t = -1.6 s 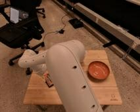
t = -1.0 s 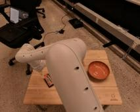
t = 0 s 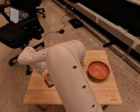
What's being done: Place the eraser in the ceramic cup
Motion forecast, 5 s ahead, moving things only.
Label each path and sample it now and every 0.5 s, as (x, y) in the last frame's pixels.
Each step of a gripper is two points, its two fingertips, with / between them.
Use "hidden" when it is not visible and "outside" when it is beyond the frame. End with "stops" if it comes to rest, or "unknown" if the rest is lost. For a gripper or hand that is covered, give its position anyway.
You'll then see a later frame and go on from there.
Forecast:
black and orange eraser: (49, 80) (49, 78) (49, 76) (49, 73) (49, 71) (49, 69) (49, 67) (49, 64) (52, 62) (55, 60) (58, 57)
robot's right gripper: (51, 70)/(43, 81) (51, 73)/(43, 83) (52, 74)/(44, 84) (50, 78)/(48, 81) (50, 79)/(49, 80) (48, 76)/(47, 76) (47, 70)/(46, 71) (48, 65)/(47, 66) (50, 62)/(50, 63) (55, 59)/(54, 60) (59, 56)/(59, 56)

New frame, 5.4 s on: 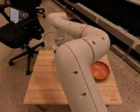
black and orange eraser: (60, 55) hidden hidden (65, 52) (68, 49) (68, 48) (69, 48) (69, 48) (70, 48) (70, 48) (71, 48)
robot's right gripper: (62, 55)/(62, 56) (64, 56)/(63, 56) (66, 57)/(66, 58) (66, 54)/(65, 55) (68, 50)/(68, 50) (69, 50)/(68, 51) (70, 49)/(69, 50) (71, 49)/(71, 50) (73, 50)/(73, 51) (76, 50)/(76, 51) (77, 52)/(77, 53)

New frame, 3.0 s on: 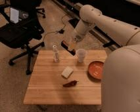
black and orange eraser: (69, 48) (69, 48) (70, 48) (70, 48) (71, 48) (72, 48) (72, 48) (73, 48) (73, 48) (74, 47) (76, 42)
robot's right gripper: (70, 49)/(69, 50) (71, 49)/(71, 50) (73, 50)/(73, 51) (76, 50)/(76, 51) (77, 52)/(77, 53) (75, 55)/(75, 56) (73, 57)/(73, 58) (74, 58)/(74, 59) (73, 57)/(73, 58) (75, 48)/(75, 49) (77, 44)/(77, 45)

